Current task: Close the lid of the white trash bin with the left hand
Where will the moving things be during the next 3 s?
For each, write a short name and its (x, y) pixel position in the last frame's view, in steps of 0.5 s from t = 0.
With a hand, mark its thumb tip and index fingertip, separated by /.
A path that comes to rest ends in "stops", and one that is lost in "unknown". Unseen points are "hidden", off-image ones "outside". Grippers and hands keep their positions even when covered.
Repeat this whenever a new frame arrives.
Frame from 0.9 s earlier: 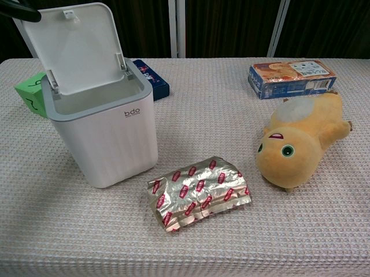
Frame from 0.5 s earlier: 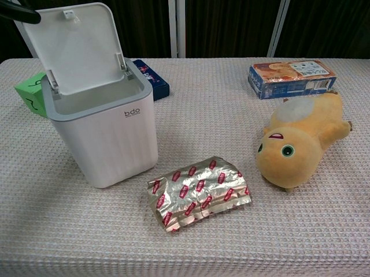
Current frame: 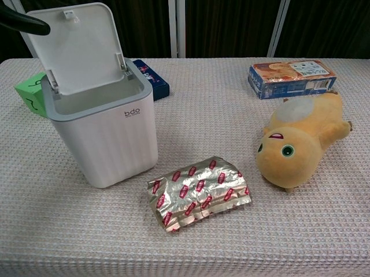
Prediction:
white trash bin lid: (78, 49) (82, 54) (91, 76) (96, 86) stops
left robot hand: (49, 29)/(94, 0) (61, 58)/(108, 2) (67, 106)/(123, 41) (74, 135)/(128, 63) (76, 145)/(129, 76) outside outside

